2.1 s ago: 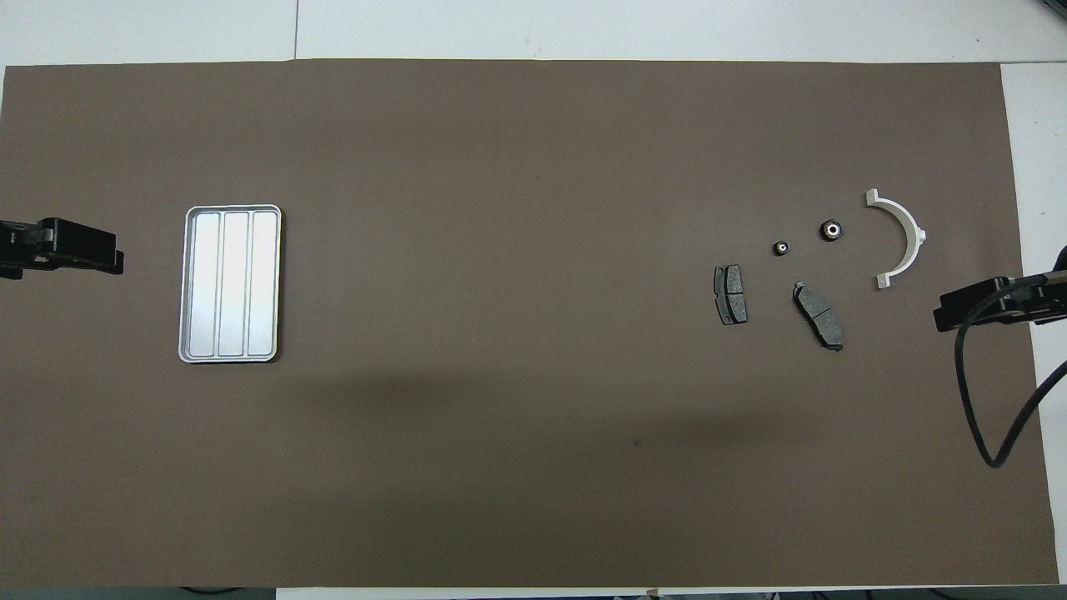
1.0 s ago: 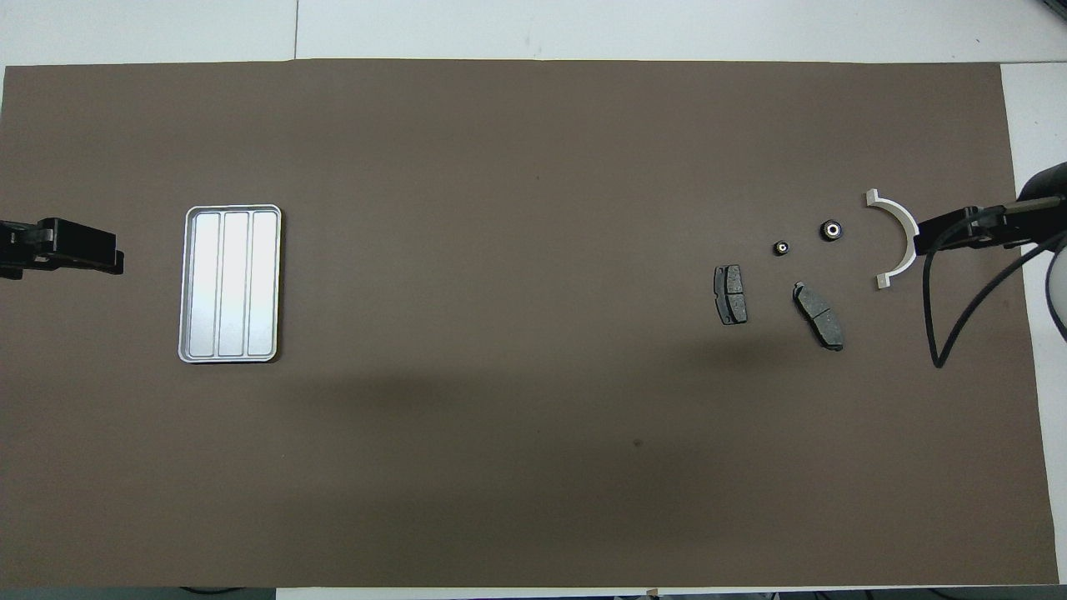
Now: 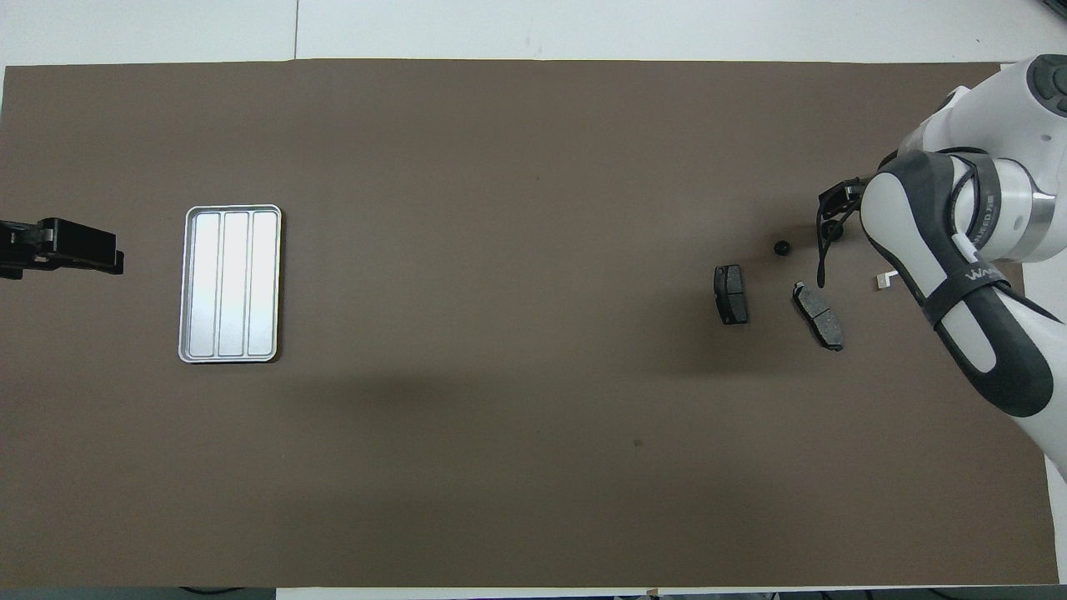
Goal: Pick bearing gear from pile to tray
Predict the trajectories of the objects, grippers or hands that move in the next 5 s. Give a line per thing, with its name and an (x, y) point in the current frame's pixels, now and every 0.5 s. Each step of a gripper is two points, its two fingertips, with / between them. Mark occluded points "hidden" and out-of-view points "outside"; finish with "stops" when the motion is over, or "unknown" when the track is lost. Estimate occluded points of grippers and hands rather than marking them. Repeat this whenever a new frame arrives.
robot's right gripper: (885, 205)/(827, 213) (876, 215)/(823, 223) (872, 219)/(820, 227) (869, 220)/(818, 227) (864, 220)/(812, 228) (845, 224)/(824, 227) (847, 221)/(826, 224) (881, 182)/(857, 186) (700, 220)/(673, 220) (580, 252)/(554, 250) (540, 264)/(517, 263)

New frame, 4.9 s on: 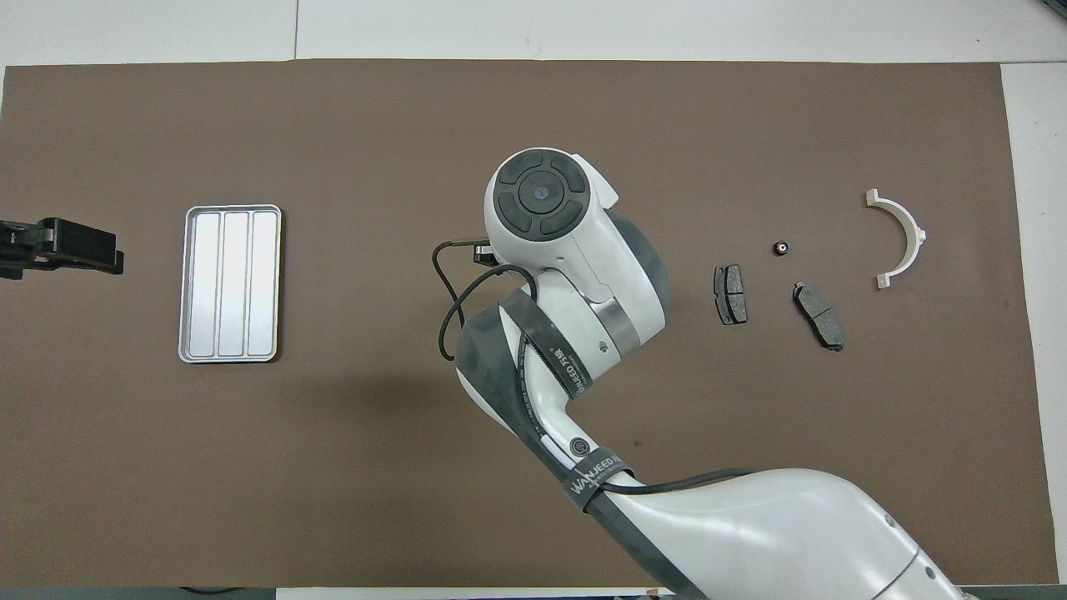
robot's left gripper: (112, 261)/(15, 267) (112, 262)/(16, 267) (115, 266)/(19, 273) (129, 256)/(35, 268) (359, 249)/(278, 268) (552, 258)/(491, 277) (557, 261)/(502, 280) (556, 275)/(502, 294) (551, 282)/(510, 297) (539, 285)/(519, 293) (458, 270)/(436, 279)
robot's right gripper: (544, 262)/(520, 262) (539, 278)/(517, 278) (544, 290)/(518, 290) (599, 251)/(537, 248) (818, 157)/(750, 169) (829, 196)/(769, 213) (811, 218)/(755, 235) (813, 227)/(759, 245) (810, 237)/(761, 254) (797, 246)/(765, 256) (805, 228)/(790, 232)

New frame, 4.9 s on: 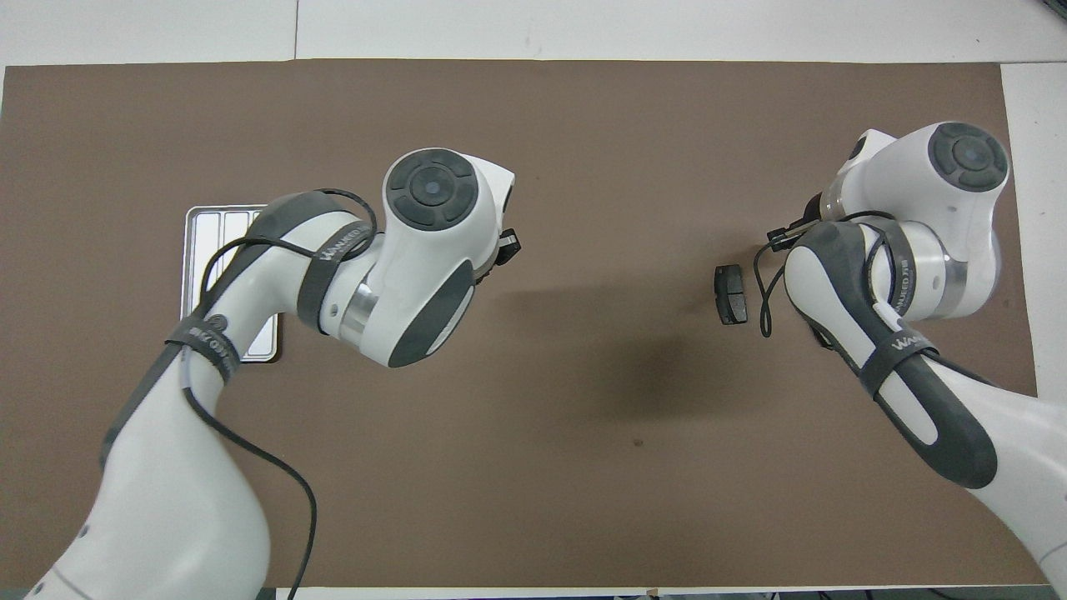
larger black bearing gear: hidden (331, 290) (259, 294) (224, 301) (240, 314) (240, 317) (240, 317) hidden hidden hidden (240, 317)
robot's left gripper: (478, 267)/(456, 277) (321, 298)/(297, 302) (209, 293)/(185, 295) (235, 305)/(213, 306) (245, 310)/(223, 312) (250, 311)/(225, 313) (265, 279)/(226, 285) (447, 267)/(404, 284) (551, 287)/(513, 304) (535, 289)/(503, 303) (533, 290)/(506, 302)
robot's right gripper: (796, 236)/(782, 240) (762, 194)/(742, 196) (541, 277)/(523, 278) (529, 286)/(513, 287) (531, 294)/(517, 295) (551, 291)/(514, 292) (652, 209)/(579, 208) (847, 153)/(775, 169) (1010, 185)/(923, 203) (1007, 254)/(921, 268) (998, 285)/(914, 298)

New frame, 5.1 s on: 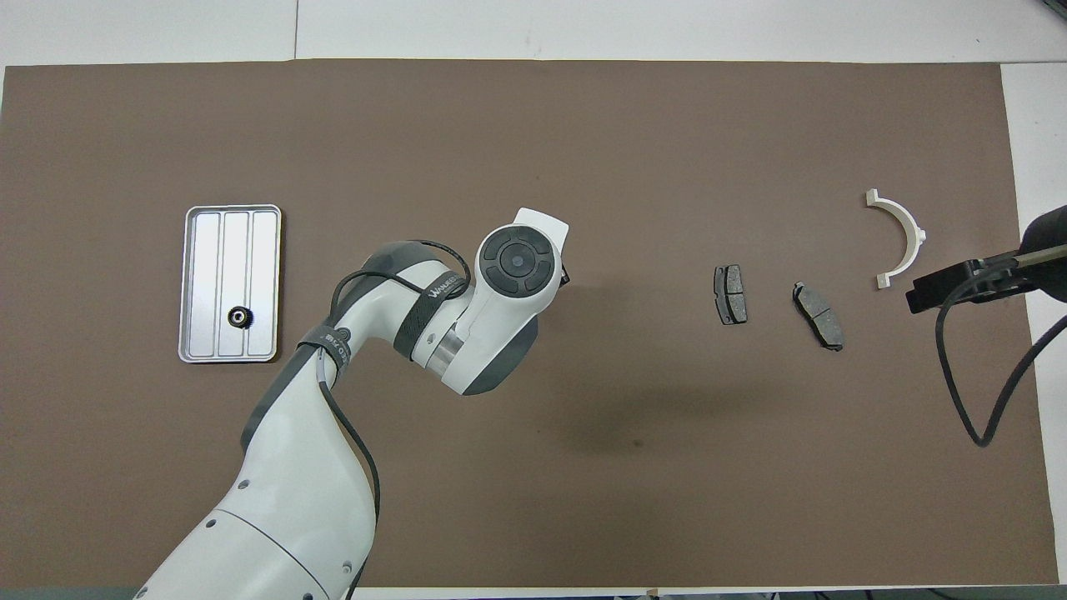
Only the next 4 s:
robot's left gripper: (533, 290)/(506, 302) (497, 268)/(484, 275) (323, 226)/(308, 230) (209, 224)/(194, 226) (232, 245)/(218, 248) (237, 246)/(201, 252) (173, 229)/(102, 243) (125, 258)/(37, 272) (120, 261)/(31, 276)
robot's right gripper: (999, 288)/(915, 301) (999, 292)/(915, 305) (1026, 294)/(935, 301) (1032, 293)/(939, 300) (1034, 279)/(940, 284) stops

